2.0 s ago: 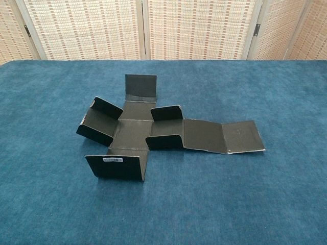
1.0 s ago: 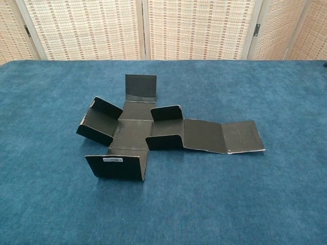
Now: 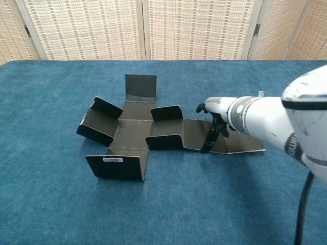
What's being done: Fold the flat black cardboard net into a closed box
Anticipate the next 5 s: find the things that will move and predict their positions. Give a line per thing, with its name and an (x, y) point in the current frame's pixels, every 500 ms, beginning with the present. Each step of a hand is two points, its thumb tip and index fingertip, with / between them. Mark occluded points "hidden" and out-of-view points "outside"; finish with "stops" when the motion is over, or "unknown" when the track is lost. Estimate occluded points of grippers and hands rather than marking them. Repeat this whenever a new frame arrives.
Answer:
black cardboard box: (153, 133) (153, 133) (152, 132) (148, 130) (147, 131) (145, 133) (143, 132) (141, 134) (137, 134) (133, 133) (124, 128)
left robot hand: outside outside outside outside (19, 117)/(36, 71) (58, 135)/(77, 87) (84, 138)/(99, 88) (96, 144)/(110, 95) (103, 150)/(117, 104) (106, 156)/(115, 114) (99, 151)/(104, 112)
right robot hand: (202, 152)/(197, 111) (195, 156)/(191, 117) (194, 151)/(191, 117) (191, 142)/(184, 107) (196, 140)/(183, 102) (193, 142)/(179, 106) (185, 139)/(168, 102) (178, 127)/(146, 96) (170, 121)/(128, 94) (164, 121)/(117, 95) (172, 116)/(125, 84)

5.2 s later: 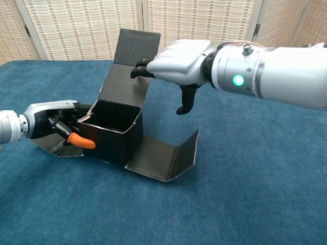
black cardboard box: (119, 124) (96, 87) (82, 55) (83, 51) (88, 72) (99, 97) (116, 122) (117, 130) stops
left robot hand: (94, 146)/(98, 108) (72, 106)/(75, 84) (59, 67)/(64, 58) (59, 63)/(64, 55) (65, 89)/(72, 70) (78, 120)/(86, 89) (96, 149)/(103, 110) (101, 159)/(106, 118) (102, 162)/(107, 119) (105, 161)/(110, 119) (107, 160)/(111, 118)
right robot hand: (178, 112)/(132, 77) (210, 60)/(213, 0) (206, 46)/(210, 0) (130, 35)/(120, 0) (123, 63)/(91, 18) (127, 103)/(87, 49) (143, 139)/(102, 101) (145, 149)/(105, 117) (144, 149)/(108, 119) (142, 150)/(109, 124) (145, 151)/(111, 127)

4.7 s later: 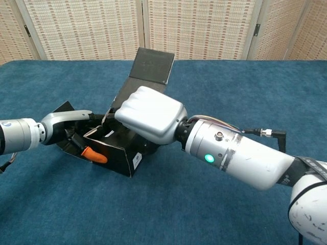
black cardboard box: (119, 130) (119, 129) (123, 130) (123, 127) (125, 123) (127, 125) (127, 124) (125, 123) (120, 115) (113, 91) (124, 66)
left robot hand: (106, 160)/(110, 118) (107, 160)/(111, 118) (110, 161)/(113, 118) (110, 158)/(112, 117) (110, 157)/(114, 111) (103, 149)/(113, 99) (80, 136)/(92, 80) (67, 126)/(79, 68) (57, 117)/(66, 58) (46, 136)/(64, 101) (60, 166)/(89, 133)
right robot hand: (142, 151)/(108, 126) (147, 152)/(112, 128) (147, 158)/(119, 139) (146, 151)/(121, 131) (164, 145)/(117, 111) (182, 144)/(140, 94) (180, 162)/(172, 112) (151, 162)/(163, 115) (127, 149)/(145, 108) (114, 121)/(137, 90) (129, 90)/(150, 75)

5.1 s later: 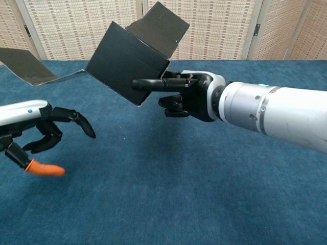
black cardboard box: (127, 61) (134, 89) (134, 103) (141, 118) (145, 133) (144, 137) (140, 143) (140, 140) (143, 127) (139, 124) (134, 125)
left robot hand: (64, 172)/(95, 137) (49, 88)/(67, 55) (82, 96)/(106, 64) (103, 121)/(125, 97) (117, 148)/(135, 132) (118, 158)/(132, 139) (118, 165)/(128, 148) (118, 164)/(128, 146) (110, 142)/(134, 117) (92, 120)/(117, 80) (76, 122)/(97, 67)
right robot hand: (133, 84)/(153, 73) (146, 119)/(169, 97) (144, 137)/(165, 103) (154, 152)/(168, 116) (157, 167)/(167, 125) (157, 173)/(166, 128) (156, 179)/(164, 131) (156, 178)/(164, 130) (155, 162)/(166, 120) (149, 159)/(161, 115) (153, 169)/(163, 119)

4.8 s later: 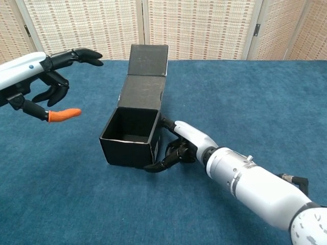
black cardboard box: (133, 125) (134, 127) (134, 127) (134, 127) (137, 125) (132, 110) (125, 99) (116, 107) (110, 128) (105, 140) (104, 141)
left robot hand: (80, 112)/(102, 56) (70, 137)/(90, 83) (85, 146)/(101, 104) (108, 155)/(119, 110) (120, 150)/(125, 108) (115, 138)/(118, 96) (103, 133)/(109, 84) (97, 136)/(105, 87) (95, 142)/(104, 99) (90, 154)/(104, 108) (68, 158)/(91, 108)
right robot hand: (144, 168)/(157, 118) (167, 170)/(173, 119) (217, 86)/(217, 24) (232, 75)/(234, 14) (233, 88)/(235, 33) (227, 114)/(230, 73) (172, 78)/(176, 54) (116, 62)/(132, 43) (106, 102)/(115, 63) (110, 132)/(106, 77) (99, 140)/(96, 83)

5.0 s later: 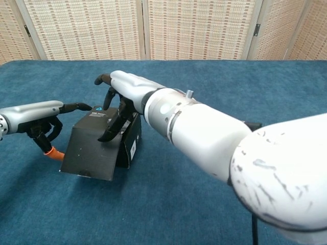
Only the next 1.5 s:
black cardboard box: (104, 141) (109, 140) (112, 134) (112, 133)
left robot hand: (68, 158)/(91, 108) (39, 151)/(66, 99) (36, 148)/(64, 97) (35, 145)/(63, 94)
right robot hand: (99, 140)/(96, 83) (108, 146)/(100, 94) (114, 146)/(107, 116) (115, 145)/(108, 119)

